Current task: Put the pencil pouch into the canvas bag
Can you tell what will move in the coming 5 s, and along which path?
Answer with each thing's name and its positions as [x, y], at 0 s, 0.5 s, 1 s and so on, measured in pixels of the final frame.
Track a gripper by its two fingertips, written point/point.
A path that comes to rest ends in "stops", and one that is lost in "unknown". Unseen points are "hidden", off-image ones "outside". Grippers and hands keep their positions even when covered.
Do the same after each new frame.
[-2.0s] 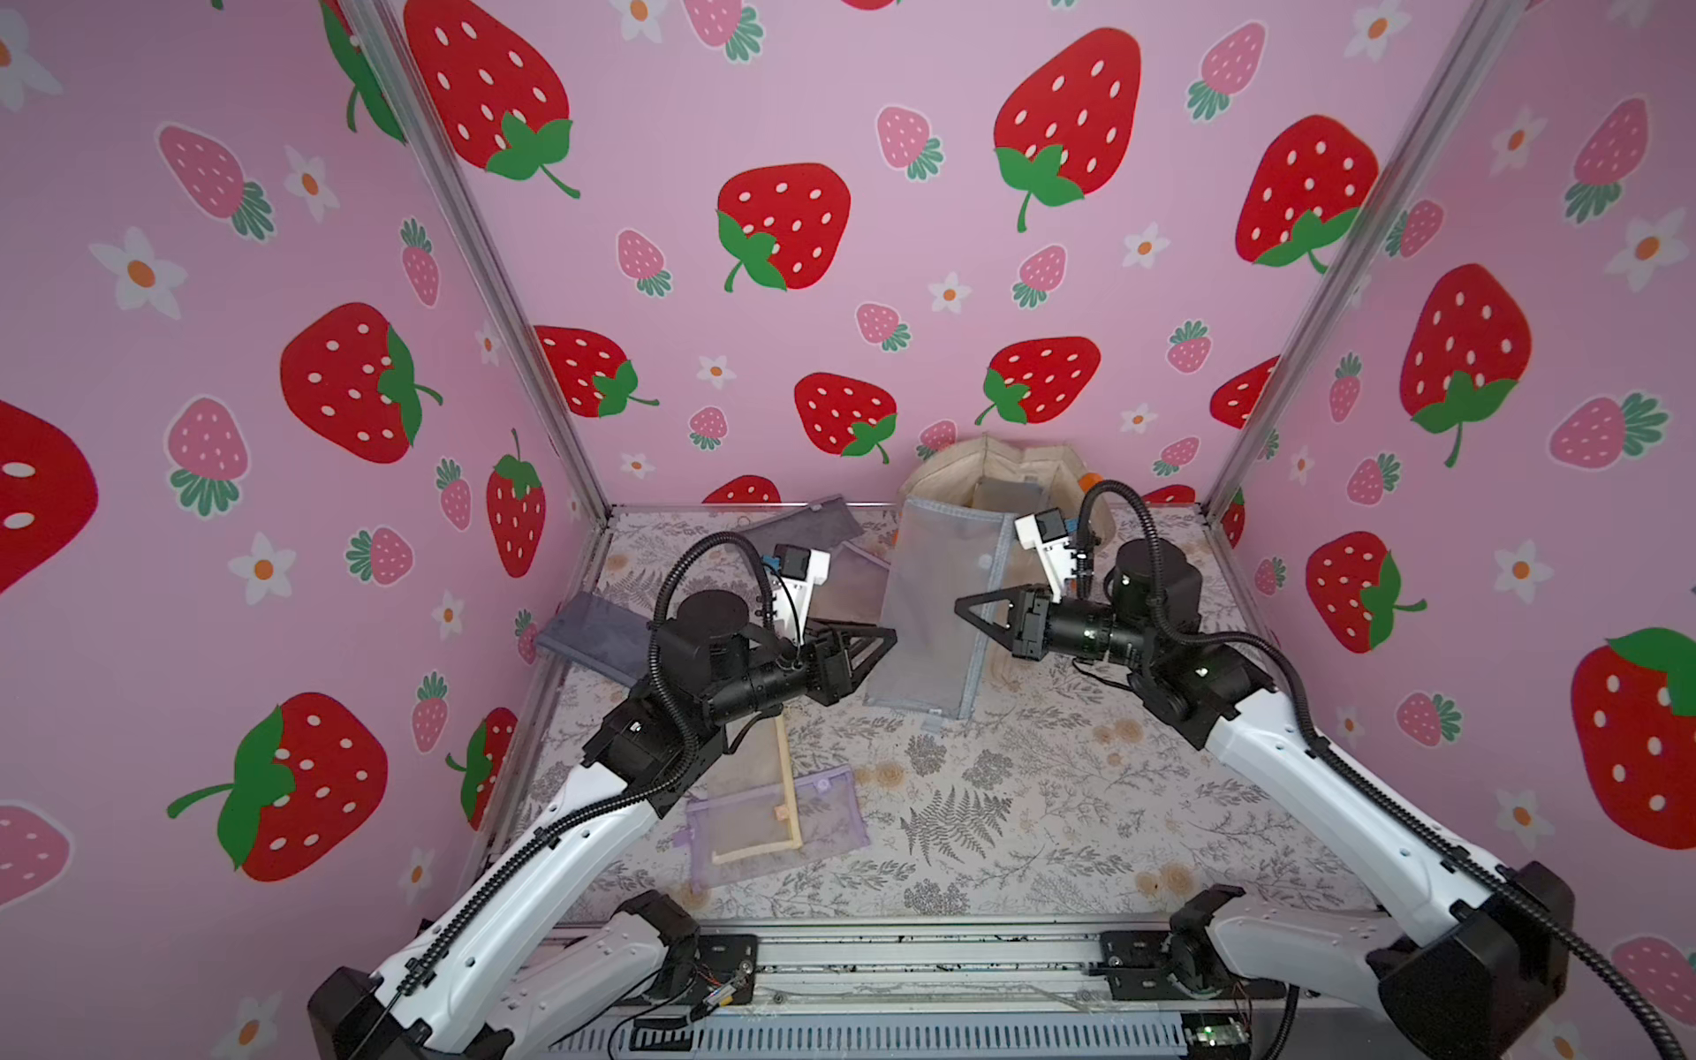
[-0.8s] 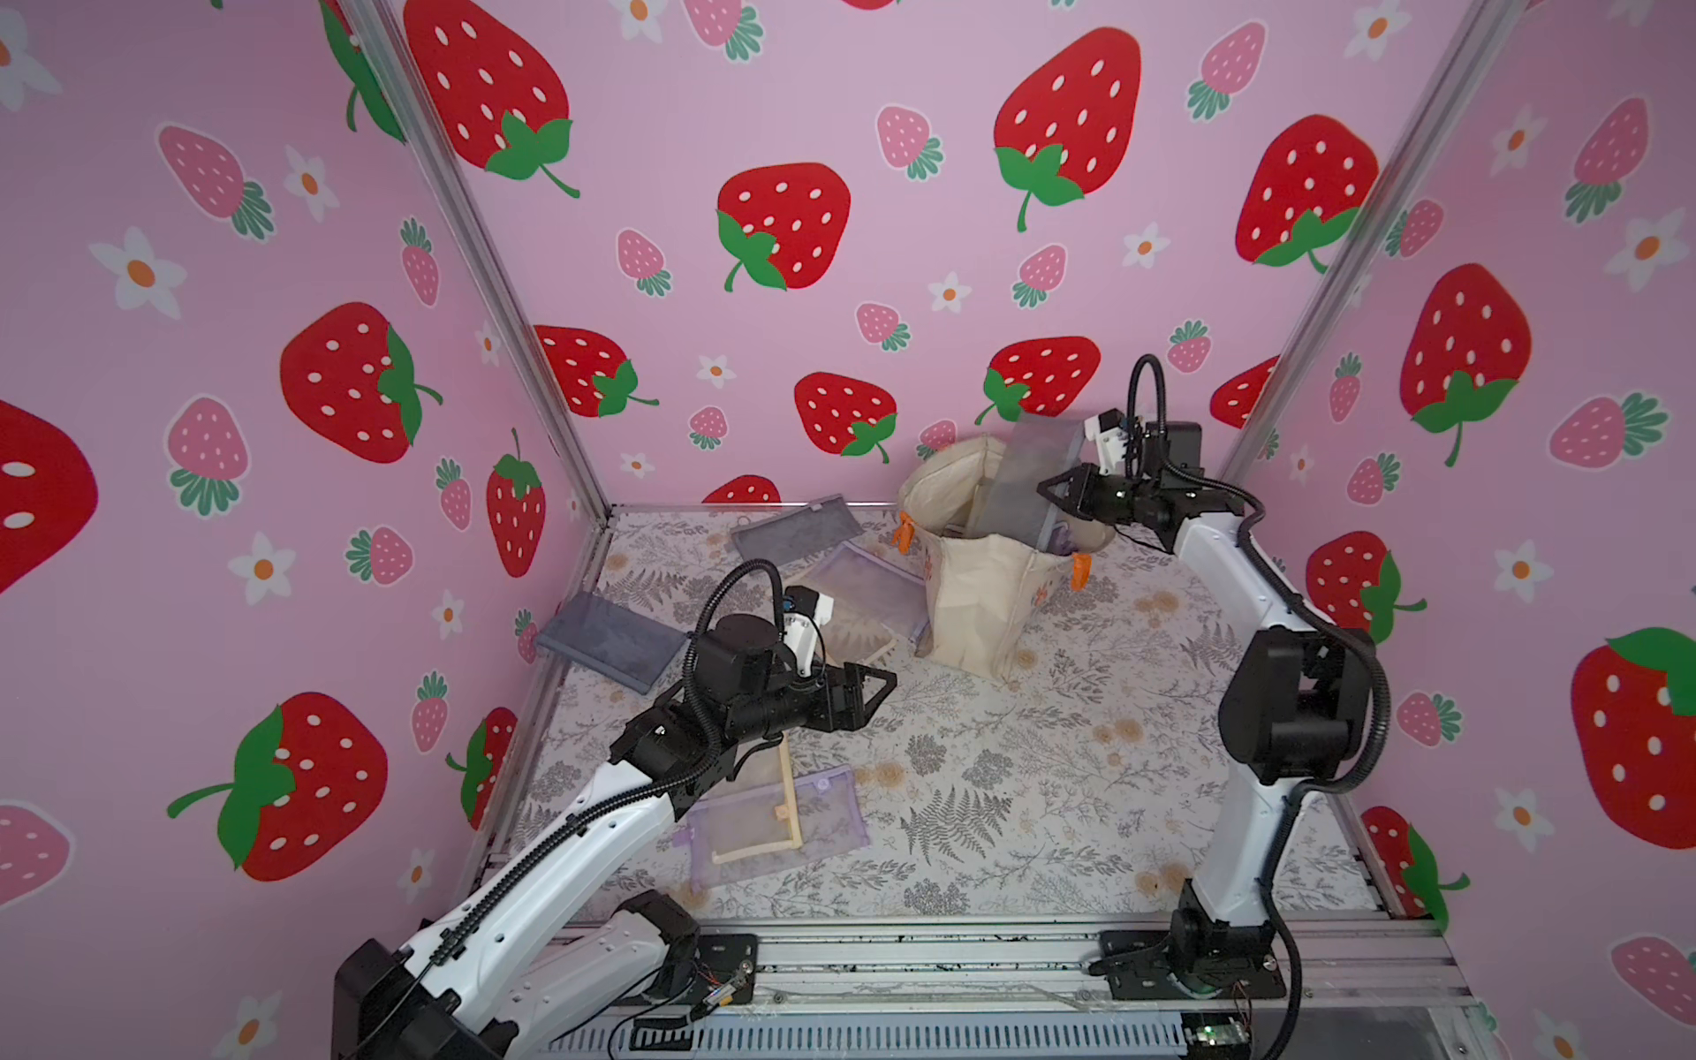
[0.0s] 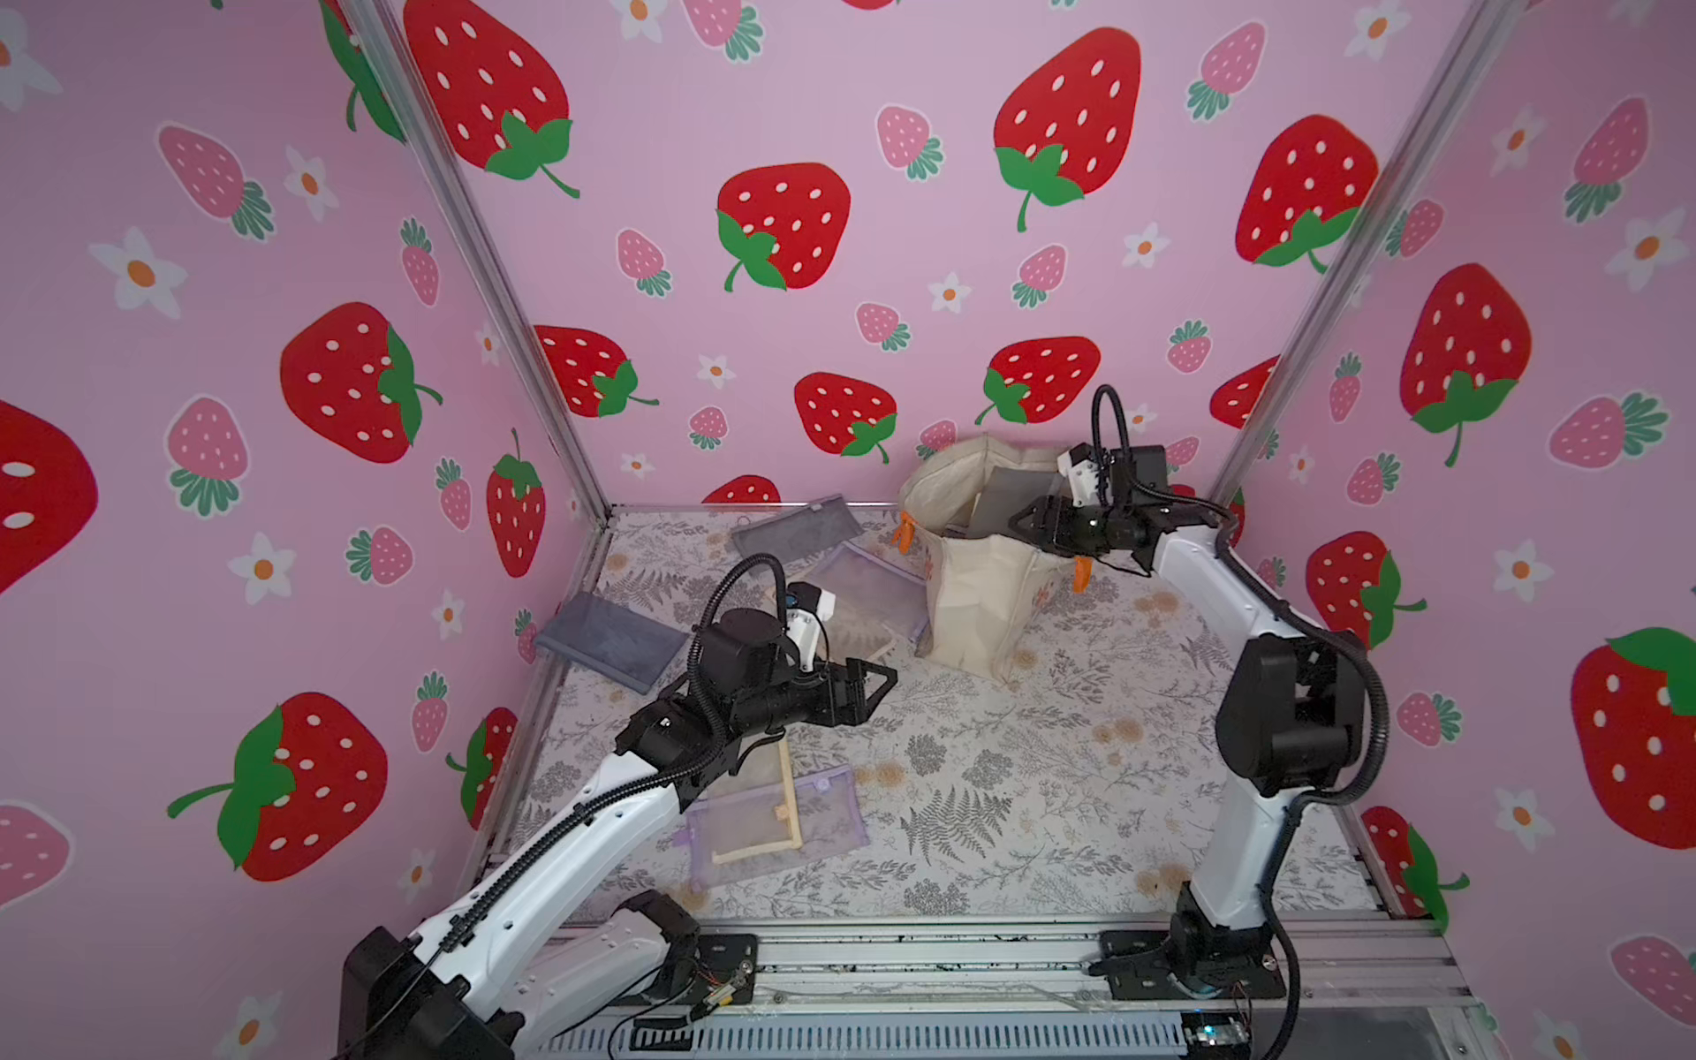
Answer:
cream mesh pouch: [750, 779] [750, 779] [750, 779] [756, 775] [783, 763] [796, 725] [803, 680] [811, 636] [863, 613] [883, 605] [889, 597]
robot's left gripper: [849, 672]/[895, 677] [783, 693]/[831, 676] [721, 763]/[771, 736] [711, 792]/[750, 760] [746, 774]/[768, 753] [778, 769]/[789, 758] [786, 729]/[787, 728] [791, 640]/[791, 640] [847, 613]/[847, 613] [861, 612]/[861, 612] [858, 604]/[858, 604]
robot's right gripper: [1012, 522]/[1042, 531] [996, 517]/[1044, 507] [901, 702]/[942, 679] [830, 744]/[864, 728] [815, 754]/[843, 746] [817, 749]/[837, 744] [837, 723]/[866, 717] [877, 646]/[906, 644] [873, 616]/[889, 624] [885, 609]/[892, 615] [898, 599]/[901, 599]

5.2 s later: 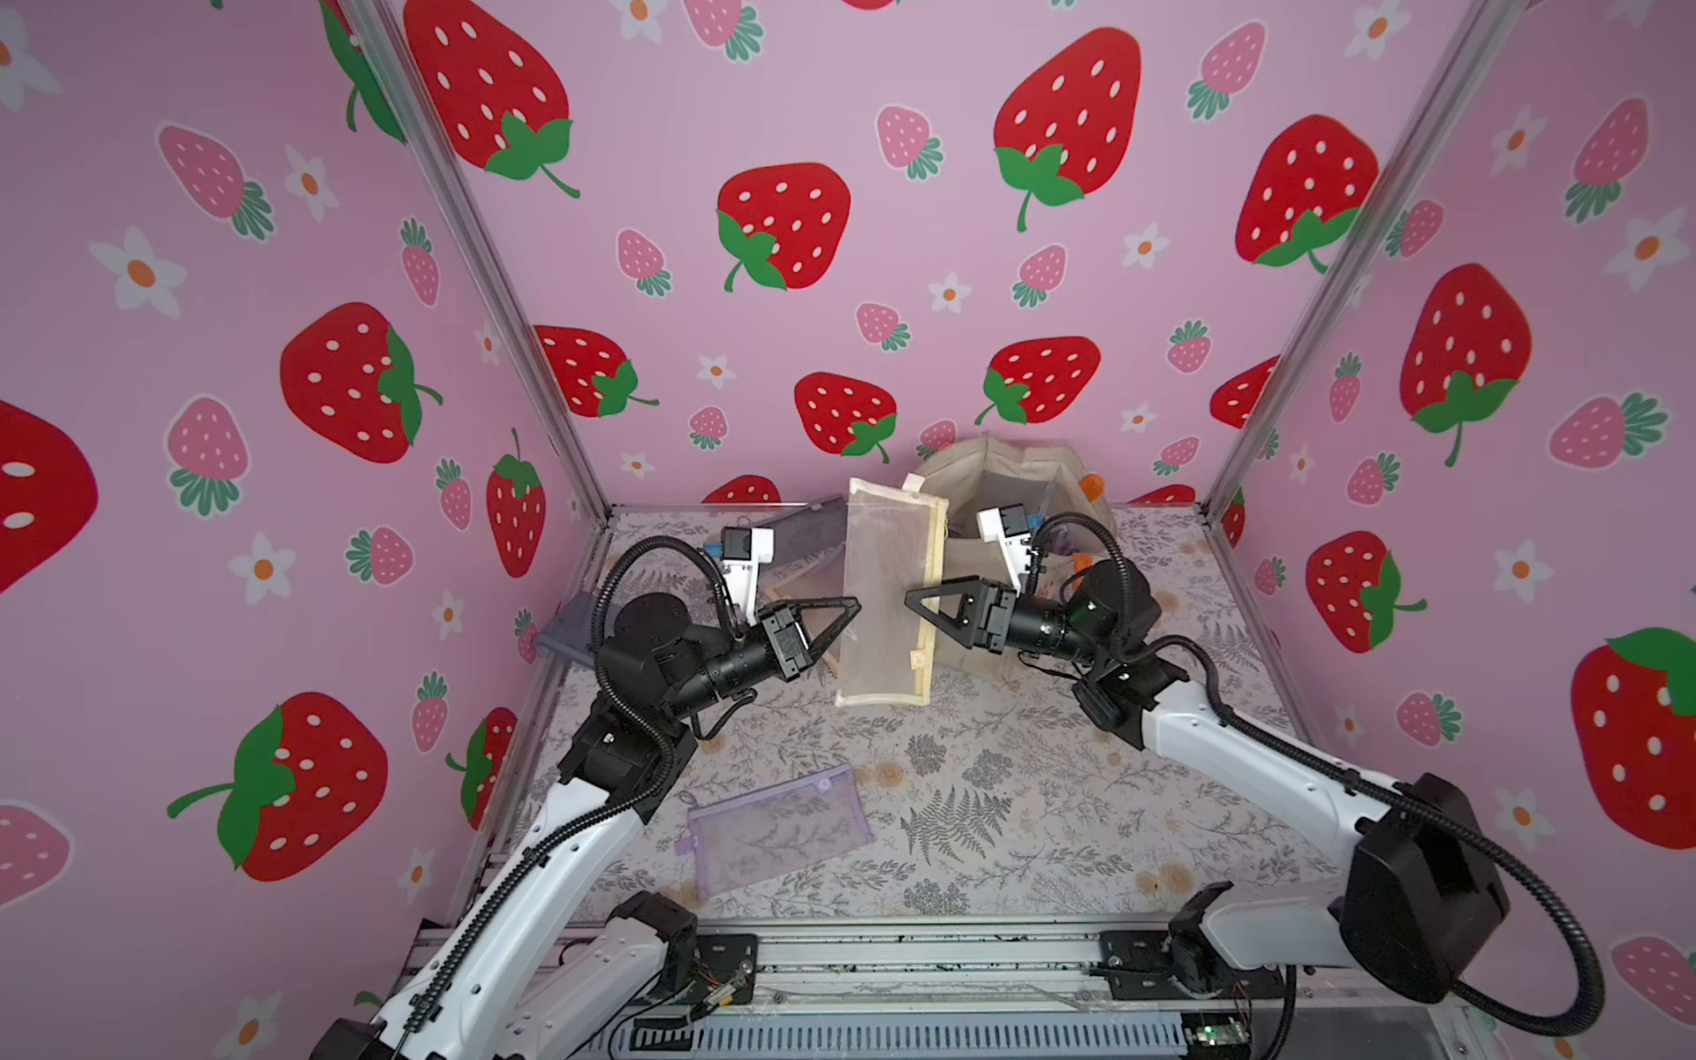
cream mesh pouch: [890, 594] [938, 570] [992, 532] [1053, 459] [1033, 487] [1018, 511] [1007, 528] stops
purple mesh pouch: [776, 829] [776, 829] [776, 829] [776, 829] [776, 829] [776, 829] [776, 829] [776, 829] [779, 827] [792, 794] [802, 769]
robot's left gripper: [857, 604]/[858, 604] [856, 606]/[856, 606] [824, 636]/[856, 630] [817, 649]/[852, 644] [817, 652]/[853, 647] [817, 649]/[853, 644] [792, 691]/[836, 678] [770, 821]/[827, 796] [772, 857]/[825, 820] [798, 809]/[847, 784] [796, 793]/[845, 771]
robot's right gripper: [907, 595]/[908, 591] [918, 594]/[919, 593] [1026, 514]/[1027, 514] [1061, 448]/[1063, 448] [1035, 491]/[1037, 492] [1009, 531]/[1026, 536] [1044, 494]/[1090, 492] [891, 630]/[931, 600] [826, 728]/[859, 707] [850, 743]/[876, 731] [894, 772]/[912, 763]

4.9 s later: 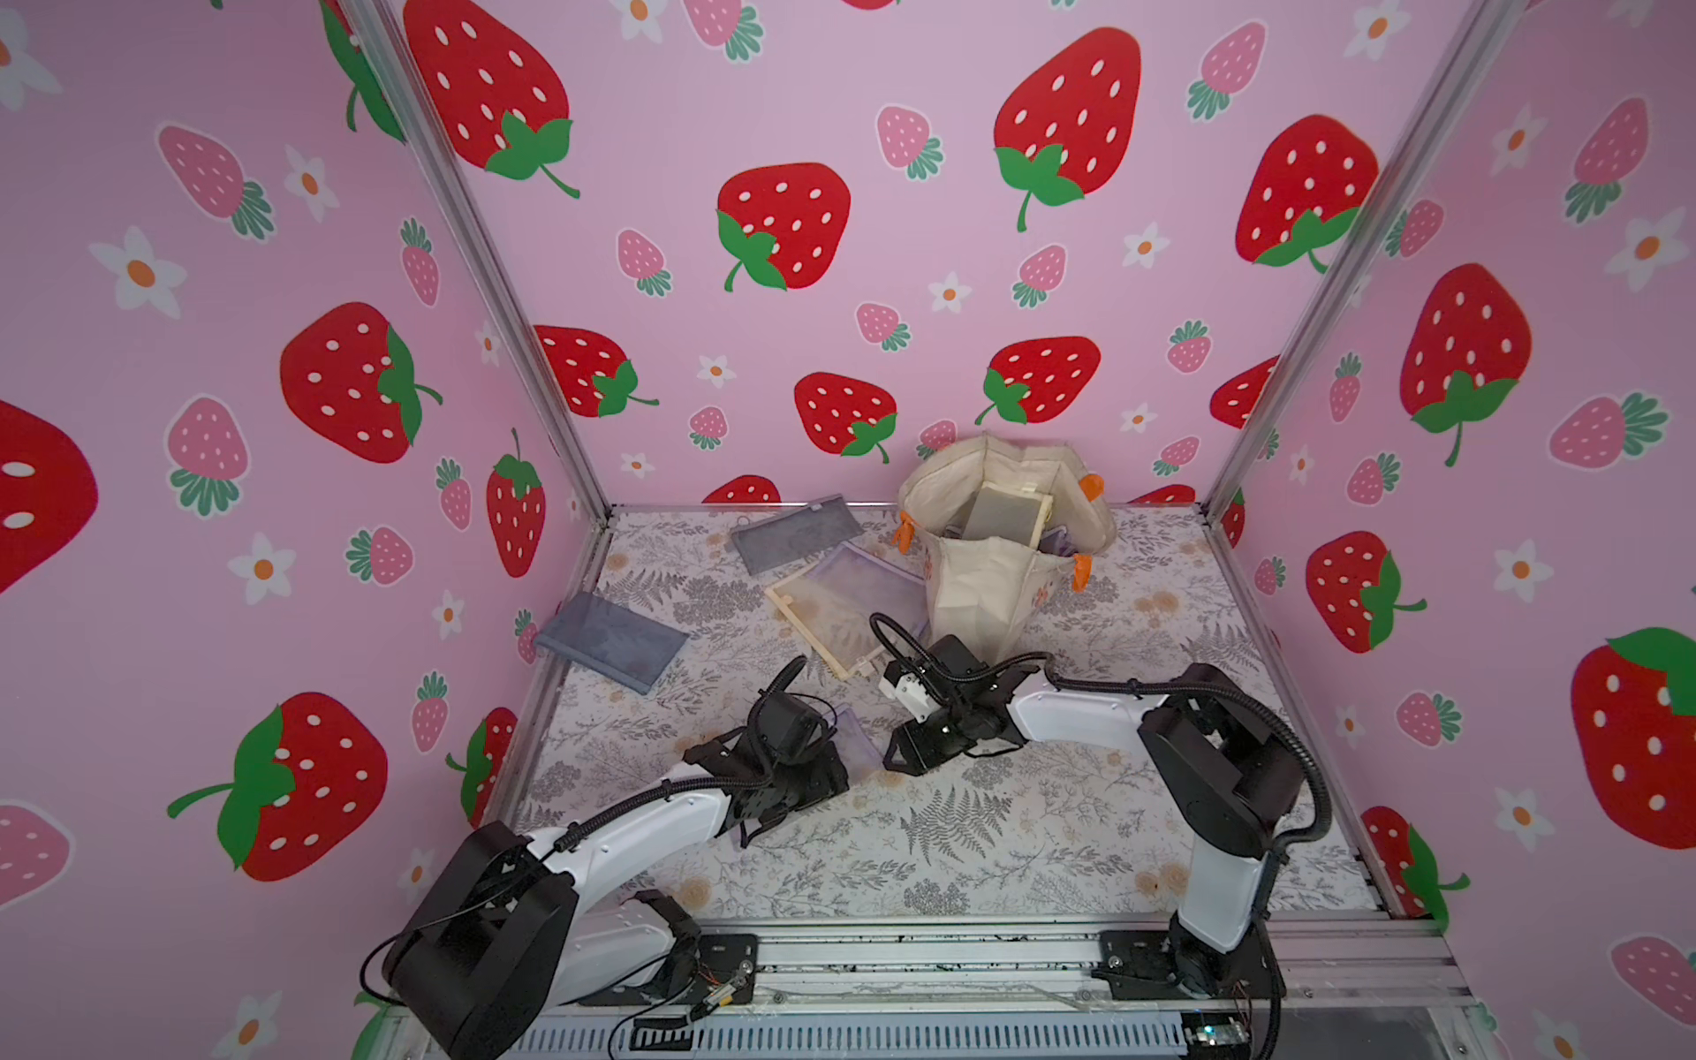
purple mesh pouch: [803, 768] [799, 773] [798, 779] [813, 785] [837, 790] [843, 787] [843, 779] [840, 779] [827, 713] [863, 694] [888, 681]
robot's left gripper: [796, 797]/[845, 774] [758, 780]/[809, 751] [712, 820]/[759, 776] [733, 793]/[773, 755] [766, 732]/[813, 703] [754, 800]/[796, 770] [788, 772]/[817, 747] [803, 760]/[804, 760] [816, 686]/[816, 686] [856, 662]/[857, 663] [869, 662]/[869, 662]
robot's right gripper: [886, 767]/[904, 758] [854, 709]/[873, 698] [803, 712]/[821, 703] [843, 750]/[861, 741] [877, 777]/[896, 769] [864, 764]/[882, 757] [857, 772]/[874, 765] [853, 776]/[871, 768] [882, 691]/[910, 682] [892, 680]/[906, 665] [892, 680]/[893, 675]

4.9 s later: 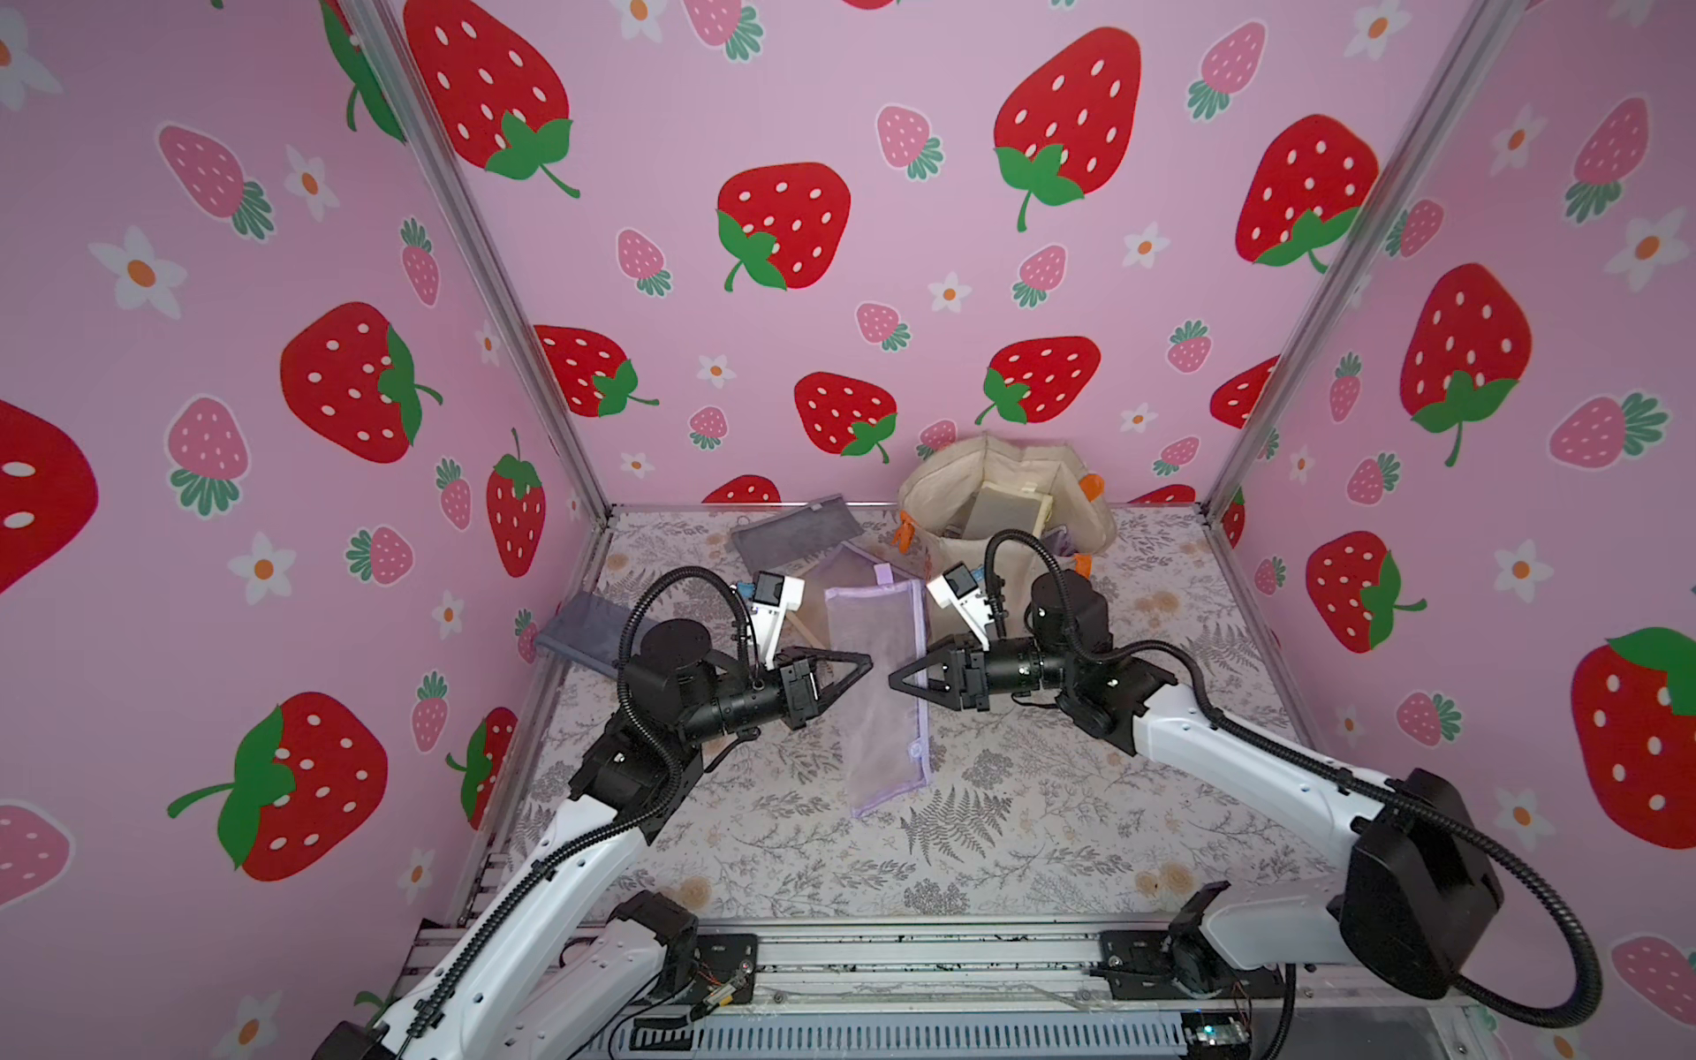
purple mesh pouch: [880, 694] [922, 626] [1002, 487] [1031, 458] [1024, 486] [1013, 516] [1010, 522] stops
dark grey mesh pouch: [795, 535] [795, 535] [795, 535] [795, 535] [795, 535] [795, 535] [795, 535] [795, 536] [791, 549] [770, 604] [762, 668]
cream mesh pouch: [840, 615] [840, 615] [840, 615] [840, 615] [840, 615] [840, 615] [840, 615] [840, 615] [844, 621] [863, 653] [875, 685]
robot's left gripper: [870, 662]/[870, 662] [826, 656]/[859, 657] [790, 666]/[835, 664] [787, 671]/[837, 669] [794, 671]/[843, 667] [786, 671]/[839, 664] [772, 599]/[819, 583] [776, 525]/[812, 507] [790, 564]/[820, 543] [803, 619]/[836, 604] [804, 681]/[841, 669]
robot's right gripper: [891, 680]/[894, 673] [923, 644]/[924, 643] [1026, 470]/[1028, 470] [1054, 439]/[1057, 440] [1012, 519]/[1014, 519] [1016, 511]/[1049, 514] [1049, 485]/[1096, 483] [981, 570]/[1026, 554] [997, 577]/[1042, 563] [1040, 570]/[1086, 559] [1060, 599]/[1106, 588]

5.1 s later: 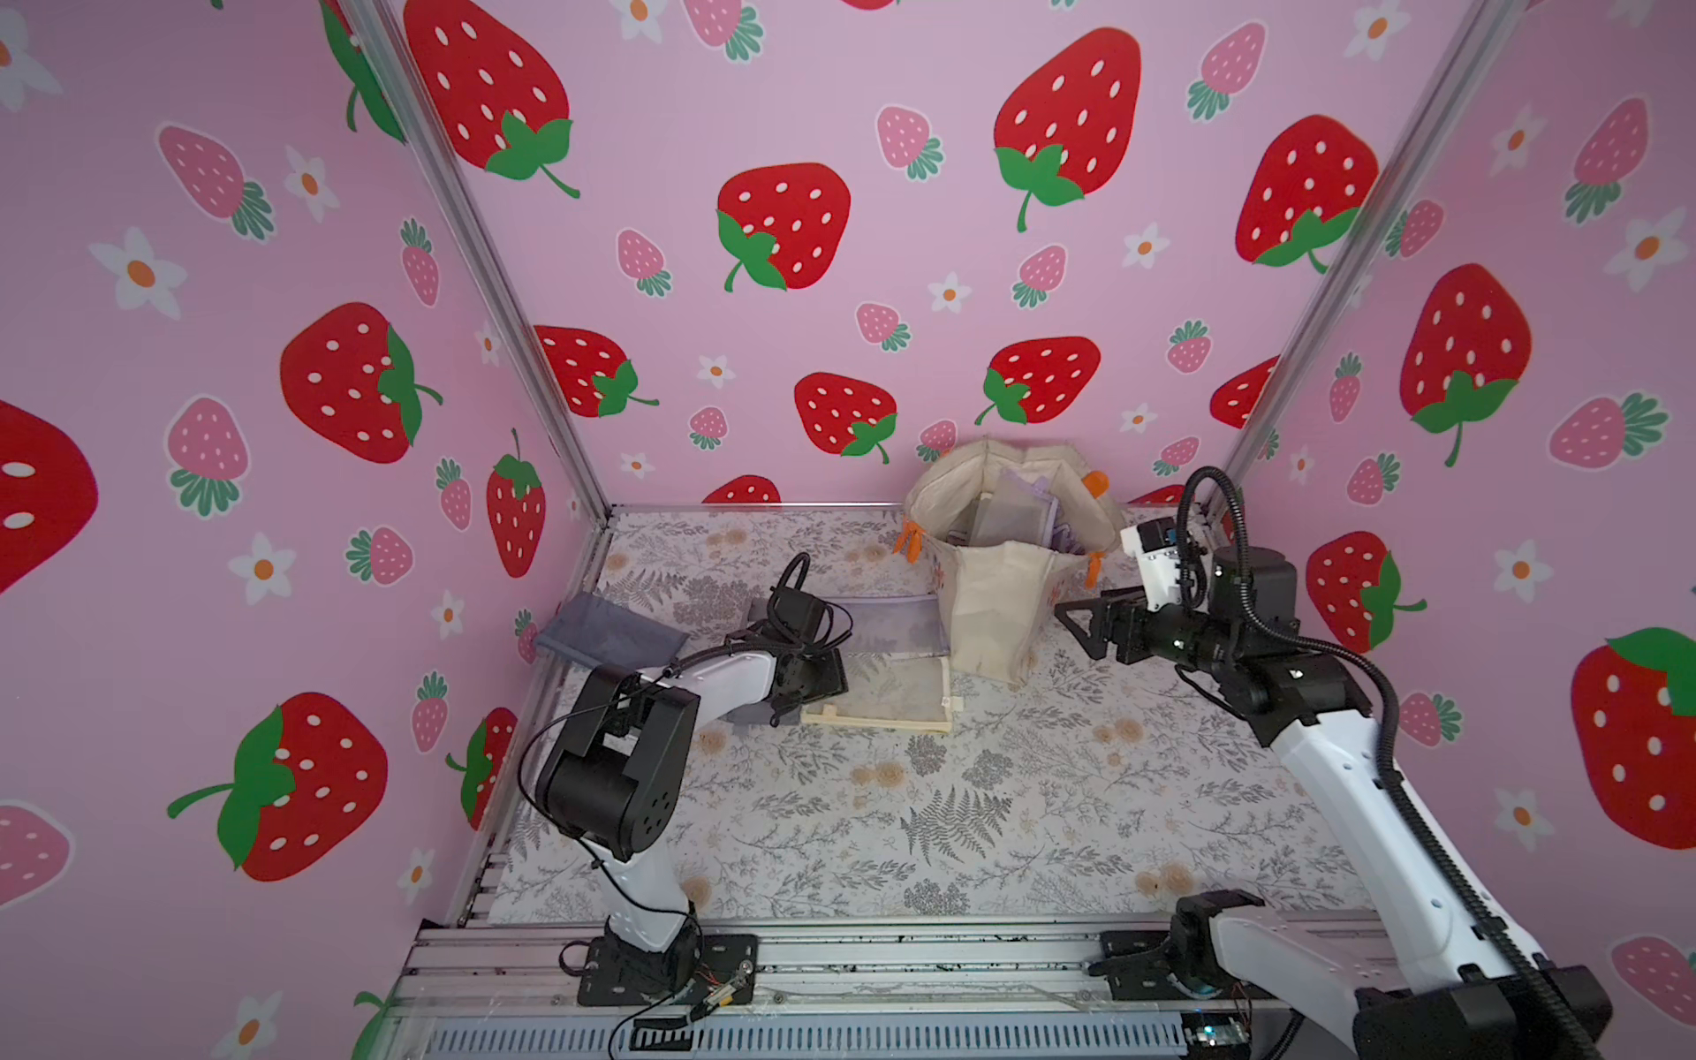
dark grey mesh pouch: [760, 681] [742, 753] stops
cream mesh pouch: [877, 692] [885, 718] stops
purple mesh pouch: [877, 628] [872, 639] [869, 635] [866, 630] [871, 632] [890, 642] [908, 651] [920, 658] [920, 660] [937, 601] [987, 499]
robot's left gripper: [807, 697]/[844, 686] [786, 714]/[822, 694] [808, 681]/[826, 663] [821, 662]/[821, 661] [824, 639]/[824, 639] [838, 627]/[838, 628] [858, 669]/[859, 670] [862, 690]/[862, 691] [862, 691]/[862, 692] [843, 636]/[865, 659] [814, 638]/[856, 648]
robot's right gripper: [1058, 608]/[1103, 598] [1038, 653]/[1079, 645] [1018, 665]/[1060, 654] [1017, 665]/[1060, 654] [1011, 669]/[1051, 654] [981, 665]/[1008, 633] [973, 671]/[994, 618] [950, 693]/[961, 639] [954, 675]/[956, 658] [966, 647]/[967, 643] [1048, 494]/[1051, 493]

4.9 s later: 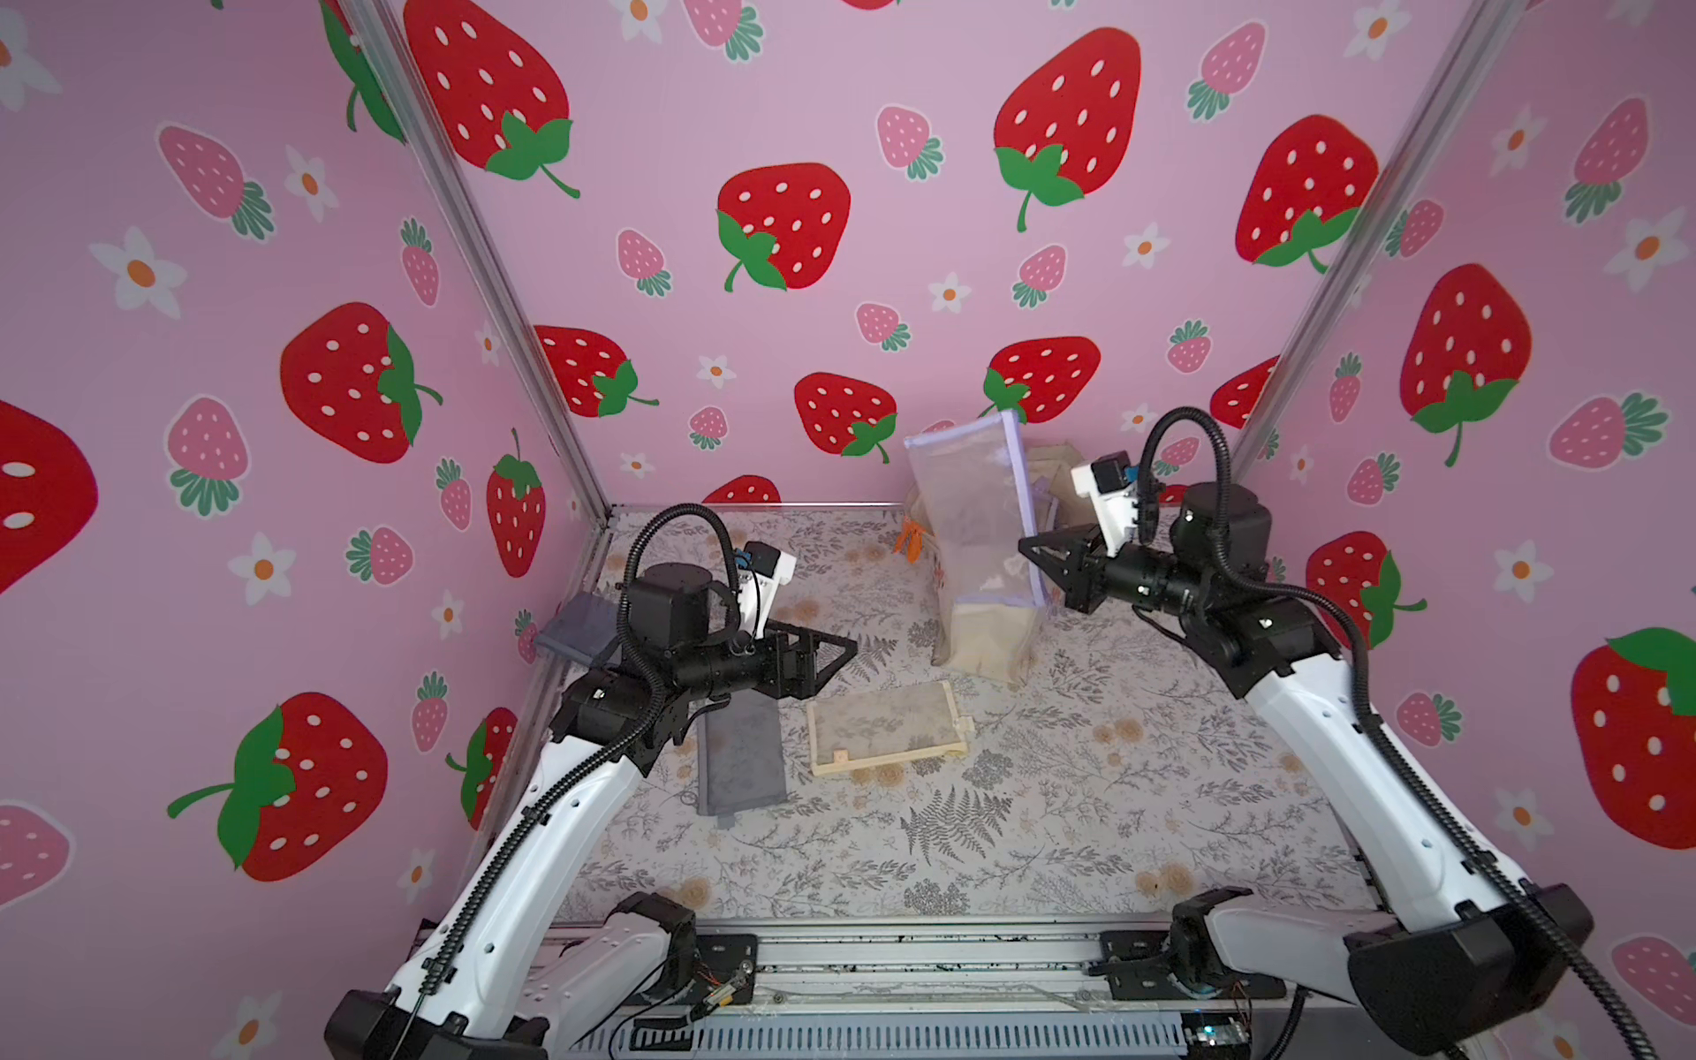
purple mesh pouch: [978, 511] [1011, 463] [1016, 484] [1011, 503] [1005, 507] stops
robot's left gripper: [814, 636]/[856, 648] [809, 637]/[850, 649] [811, 633]/[852, 642] [810, 629]/[850, 638] [810, 629]/[850, 637] [811, 629]/[850, 636] [792, 644]/[841, 641] [780, 678]/[825, 662] [781, 734]/[820, 716] [813, 779]/[859, 767] [822, 792]/[864, 771]
robot's right gripper: [1023, 543]/[1025, 541] [1054, 450]/[1057, 450] [1033, 521]/[1035, 522] [1031, 521]/[1056, 526] [1035, 468]/[1066, 471] [1022, 521]/[1025, 521] [1017, 513]/[1052, 510] [988, 533]/[1037, 513] [934, 704]/[975, 678] [890, 698]/[929, 676] [874, 706]/[911, 688]

